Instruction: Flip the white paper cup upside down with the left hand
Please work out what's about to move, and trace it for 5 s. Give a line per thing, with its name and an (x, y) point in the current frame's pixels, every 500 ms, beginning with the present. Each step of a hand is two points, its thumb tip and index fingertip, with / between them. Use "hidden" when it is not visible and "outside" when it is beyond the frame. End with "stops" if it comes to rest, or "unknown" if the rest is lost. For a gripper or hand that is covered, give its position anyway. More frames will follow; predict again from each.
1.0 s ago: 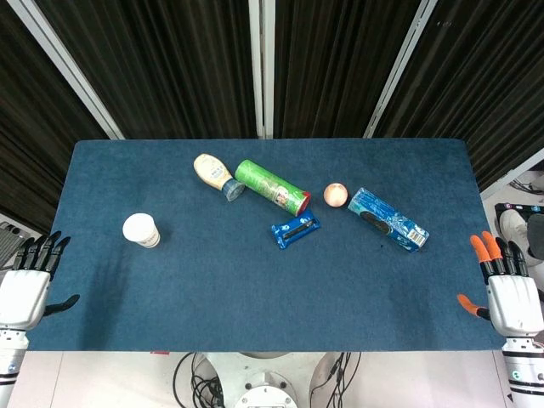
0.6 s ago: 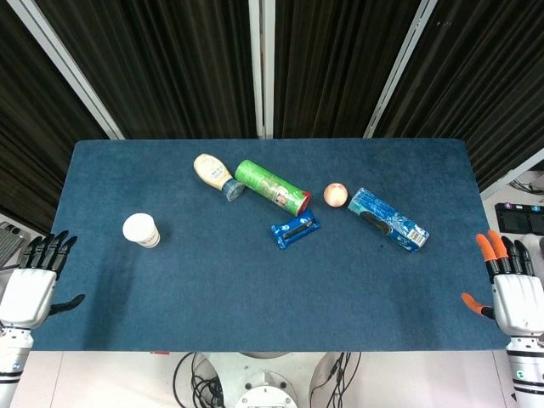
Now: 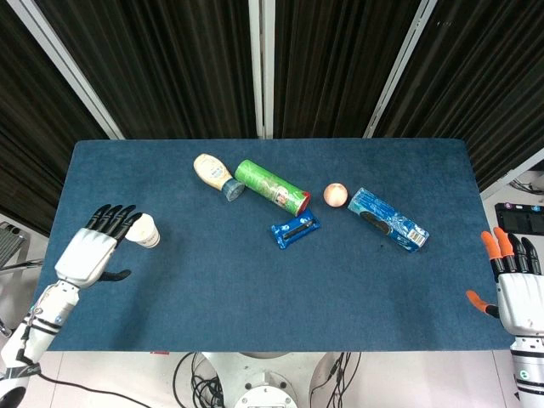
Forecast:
white paper cup: (141, 230) (141, 230) (141, 230) (144, 230) (175, 224) (172, 228) (170, 230) (170, 230) (170, 231) (171, 231) (183, 226)
left robot hand: (130, 272)/(141, 214) (152, 254)/(178, 204) (154, 243)/(168, 213) (155, 241)/(164, 216) (173, 238)/(178, 210) (172, 240)/(172, 215) (173, 246)/(172, 210) (176, 248)/(183, 209) (180, 249)/(195, 213) (182, 248)/(195, 216) (196, 239)/(201, 213)

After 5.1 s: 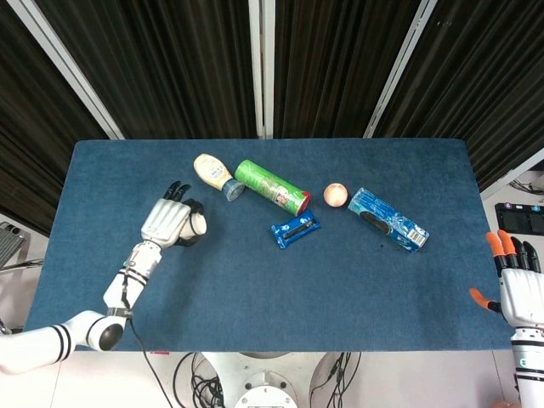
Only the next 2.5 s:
white paper cup: (186, 224) (162, 224) (158, 228) stops
left robot hand: (199, 237)/(202, 212) (173, 229)/(168, 205) (164, 231)/(158, 207) (163, 232)/(155, 207) (152, 239)/(147, 201) (136, 248)/(134, 196)

